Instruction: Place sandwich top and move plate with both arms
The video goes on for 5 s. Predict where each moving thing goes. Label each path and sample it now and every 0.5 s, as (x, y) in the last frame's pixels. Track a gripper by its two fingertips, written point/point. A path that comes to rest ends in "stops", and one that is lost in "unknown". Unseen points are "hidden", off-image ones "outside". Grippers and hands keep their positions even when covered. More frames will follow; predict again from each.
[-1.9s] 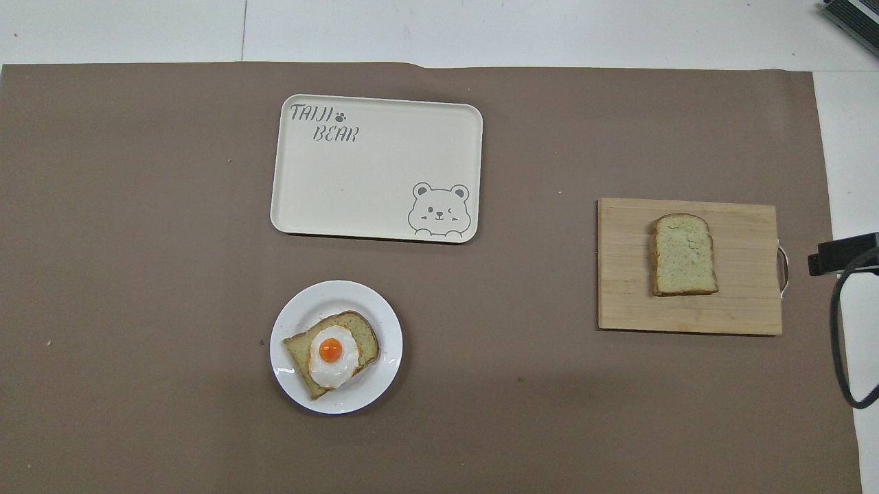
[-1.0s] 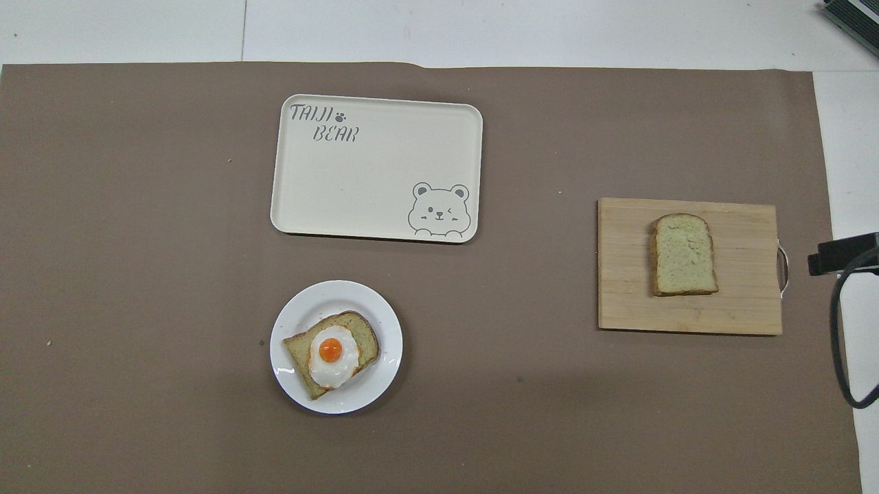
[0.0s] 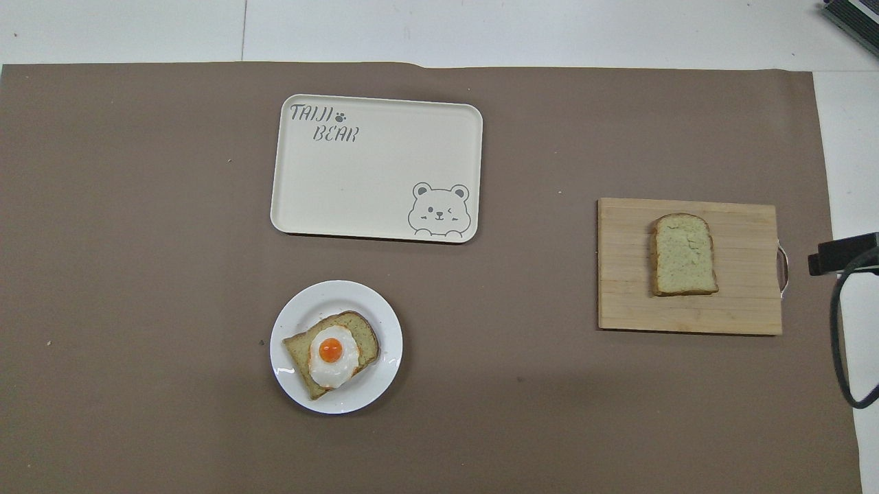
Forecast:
robot's right gripper: outside/(818, 265) outside/(818, 265) outside/(817, 266) outside/(816, 267) outside/(816, 267) outside/(816, 267) outside/(817, 267) outside/(819, 268) outside/(819, 268) outside/(816, 262) (846, 258)/(773, 255)

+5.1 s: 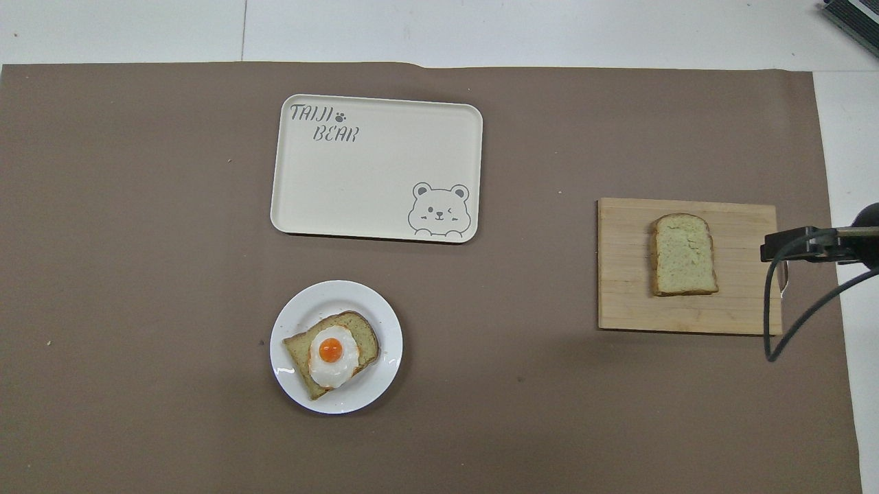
robot's right gripper: (837, 255)/(765, 253) (803, 240)/(741, 239) (772, 227)/(718, 227) (740, 236)/(693, 240) (731, 246)/(690, 251) (728, 246)/(687, 252) (711, 249)/(693, 251) (705, 249)/(700, 250) (703, 247)/(700, 247) (705, 240)/(702, 240) (715, 241)/(712, 242)

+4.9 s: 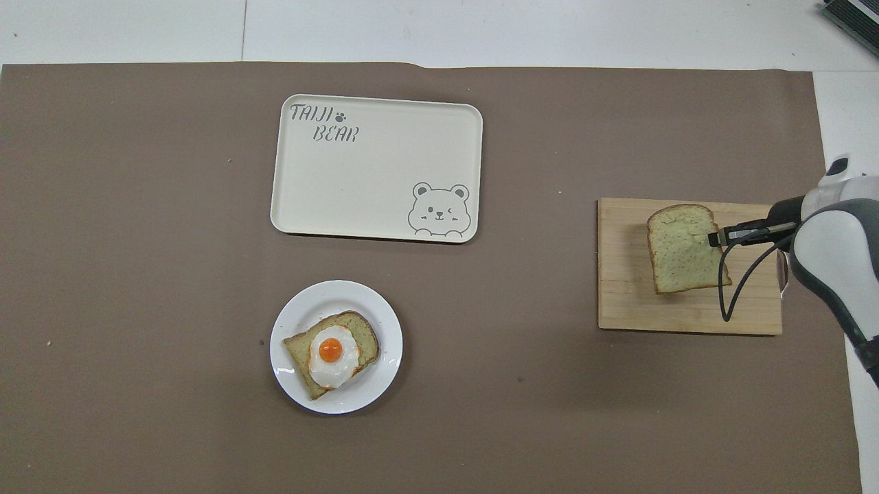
plain bread slice: (687, 250) (692, 258) (681, 275) (656, 279) (595, 292) (537, 307) (490, 314) (424, 327) (380, 334) (347, 341) (331, 351)
robot's right gripper: (714, 240)/(711, 240) (721, 246)/(718, 246) (711, 263)/(708, 263) (691, 265)/(688, 265) (623, 280)/(620, 280) (560, 294)/(556, 294) (519, 299)/(516, 299) (449, 314)/(446, 314) (427, 324)/(424, 324) (372, 335)/(368, 335) (359, 340)/(356, 340)

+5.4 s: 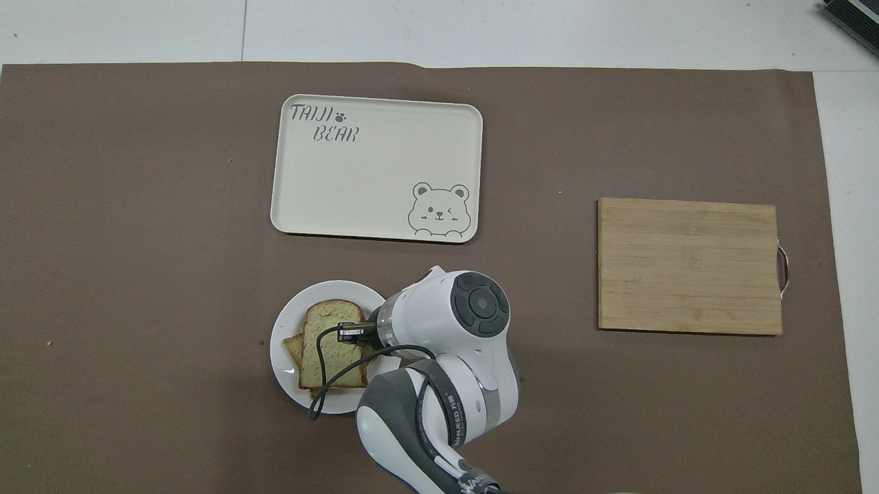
robot's left gripper: outside outside (24, 260)/outside (5, 261)/outside (19, 265)/outside (121, 288)/(57, 284) (173, 297)/(123, 300) (218, 312)/(176, 321) (275, 346)/(243, 352) (288, 366)/(264, 370) (289, 374)/(272, 376)
robot's right gripper: (362, 338)/(358, 338) (394, 327)/(354, 327) (438, 292)/(390, 299) (493, 256)/(442, 259) (558, 248)/(501, 250) (645, 243)/(582, 241) (722, 237)/(652, 234) (799, 229)/(722, 224) (857, 231)/(776, 232) (876, 242)/(795, 247) outside/(801, 249)

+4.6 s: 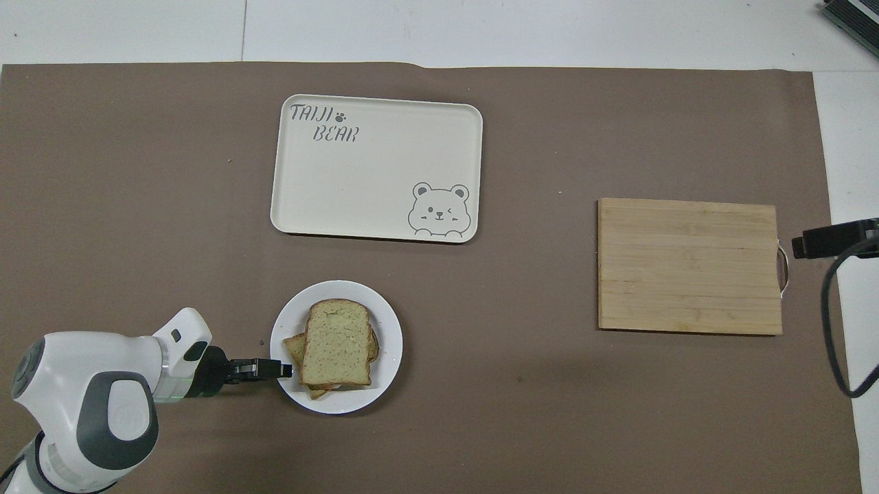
plain bread slice: (336, 343) (337, 343) (344, 342) (323, 308) (304, 249) (306, 186) (342, 163) (382, 156) (396, 156) stops
round white plate: (336, 347) (337, 347) (341, 345) (318, 313) (297, 254) (298, 193) (333, 170) (373, 162) (388, 163) stops
toast with fried egg: (331, 353) (331, 353) (336, 351) (311, 318) (291, 261) (292, 200) (329, 176) (369, 169) (383, 170) stops
robot's left gripper: (288, 368)/(265, 372) (289, 374)/(274, 376) (287, 368)/(285, 369) (257, 344)/(256, 345) (239, 284)/(238, 285) (242, 221)/(241, 222) (289, 198)/(287, 199) (323, 190)/(322, 191) (356, 196)/(334, 204) (349, 177)/(311, 183) (291, 176)/(246, 171)

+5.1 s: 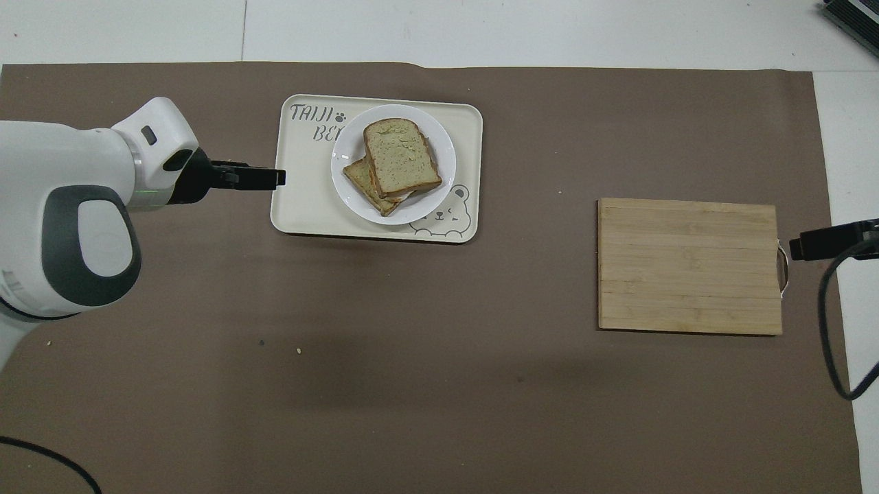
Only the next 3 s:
robot's left gripper: (276, 176)/(229, 170) (146, 183)/(82, 162) (29, 225)/outside outside outside outside outside

